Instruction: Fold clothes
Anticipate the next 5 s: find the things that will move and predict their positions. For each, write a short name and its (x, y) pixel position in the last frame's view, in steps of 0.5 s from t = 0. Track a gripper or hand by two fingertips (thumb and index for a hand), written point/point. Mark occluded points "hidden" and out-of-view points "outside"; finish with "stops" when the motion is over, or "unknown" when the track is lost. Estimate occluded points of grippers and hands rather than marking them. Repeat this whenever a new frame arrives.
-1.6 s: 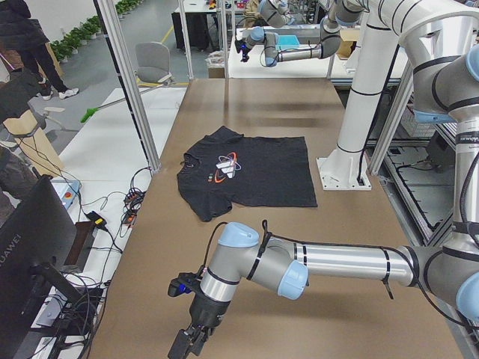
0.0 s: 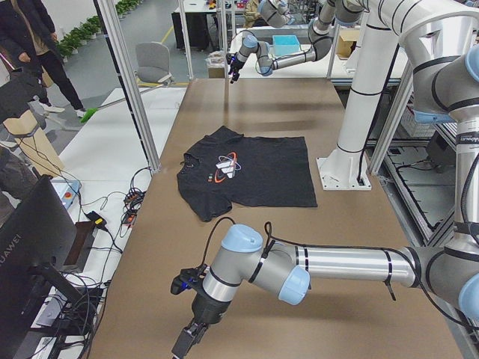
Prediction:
left gripper: (173, 358)/(178, 358) (173, 358)/(177, 358) (168, 355)/(172, 354) (165, 354)/(168, 352) (165, 354)/(168, 352) (165, 354)/(168, 352) (166, 356)/(170, 354) (167, 357)/(171, 356) (173, 326)/(177, 325) (181, 289)/(184, 287) (188, 252)/(191, 250)
right gripper: (230, 83)/(234, 82) (229, 105)/(232, 105) (225, 118)/(227, 118) (222, 126)/(224, 126) (222, 126)/(224, 126) (222, 126)/(223, 126) (223, 131)/(225, 131) (226, 137)/(227, 137) (227, 139)/(228, 138) stops
hand on the left: (29, 59)/(27, 62) (26, 65)/(24, 69) (61, 72)/(61, 78) (81, 81)/(83, 89) (78, 95)/(79, 103) (76, 109)/(74, 116) (74, 116)/(75, 124) (72, 121)/(77, 130) (76, 121)/(81, 129) (80, 120)/(85, 126) (85, 119)/(89, 123)
hand on the right: (52, 38)/(55, 40) (78, 51)/(81, 55) (92, 65)/(96, 70) (101, 73)/(105, 80) outside outside outside outside outside outside outside

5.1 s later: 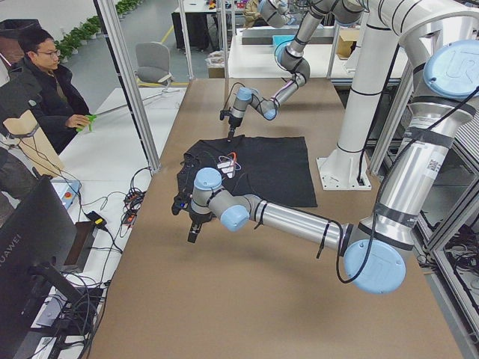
left gripper: (190, 242)/(193, 240) (189, 237)/(192, 235) (187, 232)/(190, 230) (184, 224)/(187, 221) (191, 224)/(194, 222) (199, 225)/(202, 223) (201, 223)/(205, 222) (202, 222)/(204, 221) (208, 207)/(210, 206) (214, 189)/(216, 188) (217, 180)/(220, 179)
right gripper: (228, 141)/(231, 141) (238, 142)/(241, 141) (248, 143)/(251, 142) stops
hand on the left: (86, 119)/(91, 123) outside outside outside outside (62, 134)/(64, 138) outside outside outside outside outside

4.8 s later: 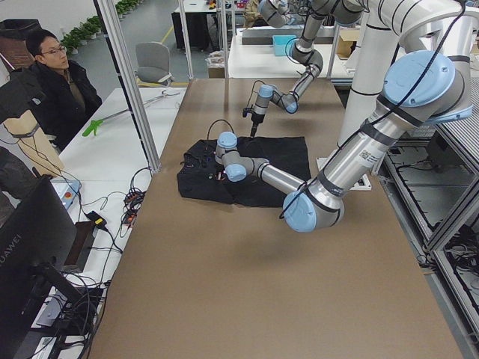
left gripper: (218, 179)/(220, 179) (217, 180)/(220, 179) (217, 180)/(220, 179) (219, 180)/(223, 178) (224, 179)/(229, 177) (234, 181)/(240, 178) (248, 184)/(254, 182) (255, 186)/(261, 184) stops
right gripper: (251, 140)/(253, 139) (250, 141)/(253, 140) (250, 141)/(252, 141) (250, 141)/(252, 141) (250, 138)/(253, 138) (261, 136)/(264, 135) (283, 135)/(287, 135) (296, 136)/(300, 135) (301, 138)/(304, 137) stops

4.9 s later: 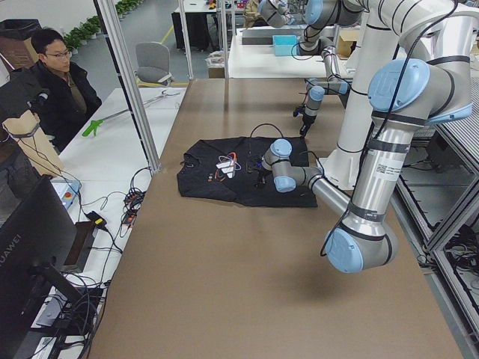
left gripper: (256, 187)/(263, 185) (260, 188)/(266, 187) (265, 190)/(271, 188) (282, 194)/(288, 194) (300, 199)/(305, 200) (317, 204)/(322, 206) (316, 204)/(320, 206) (315, 205)/(318, 206) (314, 204)/(317, 205) (314, 197)/(317, 197) (310, 188)/(313, 189)
right gripper: (302, 138)/(303, 138) (303, 136)/(304, 136) (304, 134)/(305, 134) (304, 134)/(305, 134) (304, 134)/(305, 134) (304, 134)/(305, 134) (304, 134)/(305, 134) (304, 134)/(305, 134) (304, 133)/(305, 133) (304, 130)/(305, 130) (298, 127)/(300, 127)

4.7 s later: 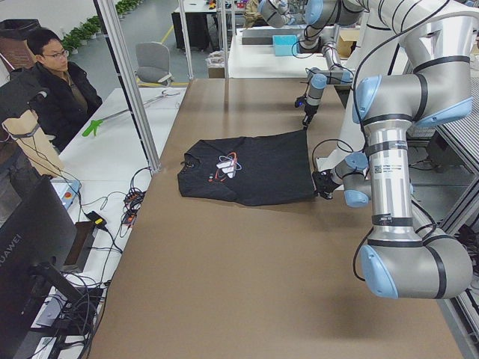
black printed T-shirt: (249, 169) (247, 169) (245, 169) (234, 168) (222, 168) (219, 168) stops
left gripper: (314, 194)/(317, 195) (309, 185)/(311, 186) (303, 176)/(305, 178) (267, 176)/(269, 177) (226, 176)/(228, 177) (213, 180)/(215, 181) (202, 184)/(204, 185) (197, 188)/(201, 188) (192, 191)/(198, 190) stops
right gripper: (304, 129)/(305, 129) (296, 127)/(297, 127) (288, 124)/(289, 124) (262, 116)/(264, 116) (234, 107)/(235, 107) (224, 111)/(225, 111) (215, 115)/(217, 115) (210, 120)/(213, 120) (205, 125)/(209, 125) (213, 129)/(217, 129) (227, 133)/(232, 133)

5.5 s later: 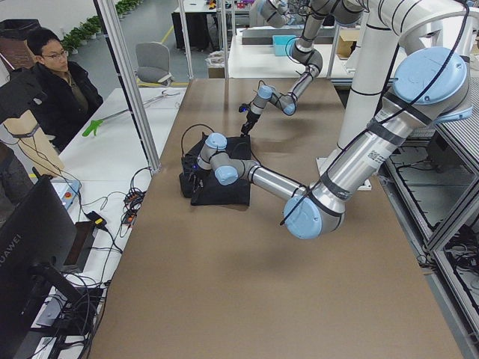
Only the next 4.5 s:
black printed T-shirt: (217, 171) (217, 171) (217, 171) (217, 171) (217, 171) (217, 171) (219, 171) (222, 170) (225, 169) (227, 169)
right gripper: (241, 136)/(245, 136) (244, 136)/(248, 136) (248, 135)/(252, 135) (253, 134)/(257, 134) (256, 133)/(260, 133) (251, 135)/(254, 135) (251, 135)/(254, 135) (257, 134)/(260, 134) (263, 132)/(265, 132) (266, 131)/(269, 131)

